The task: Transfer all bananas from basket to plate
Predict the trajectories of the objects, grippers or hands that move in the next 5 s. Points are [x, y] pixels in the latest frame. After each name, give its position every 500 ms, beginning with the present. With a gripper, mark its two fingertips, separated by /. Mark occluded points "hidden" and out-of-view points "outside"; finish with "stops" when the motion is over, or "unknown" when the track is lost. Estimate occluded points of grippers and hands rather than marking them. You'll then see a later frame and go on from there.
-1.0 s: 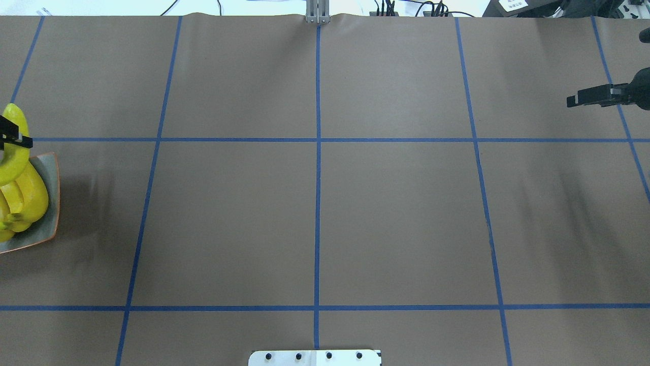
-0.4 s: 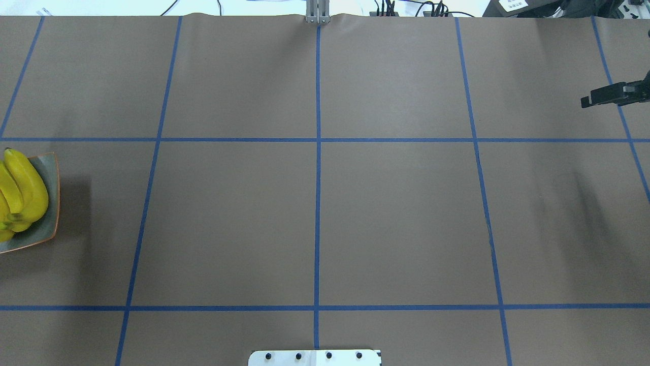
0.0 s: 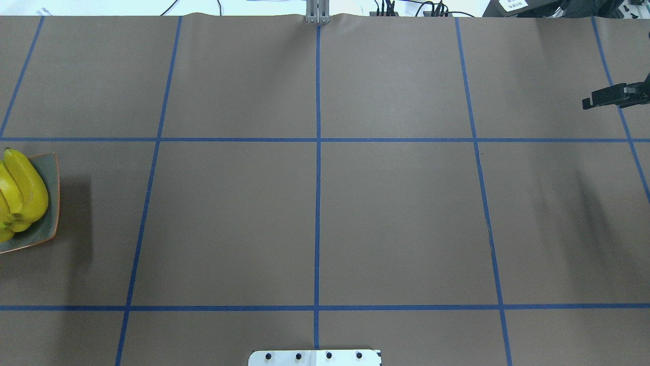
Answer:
robot's left gripper: outside outside outside outside outside outside outside outside outside/[15, 181] outside/[3, 164] outside
robot's right gripper: [585, 105]/[618, 104] [584, 107]/[618, 106] [584, 107]/[618, 107] [594, 98]/[628, 100] [594, 96]/[628, 99] [594, 97]/[628, 99] [594, 97]/[628, 99] [598, 94]/[633, 97] [626, 87]/outside outside outside

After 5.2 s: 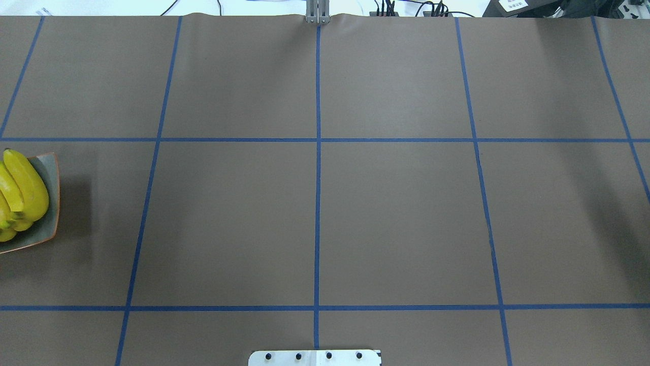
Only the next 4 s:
robot's right gripper: outside outside outside outside [649, 115]/outside [649, 116]/outside [649, 116]/outside outside outside

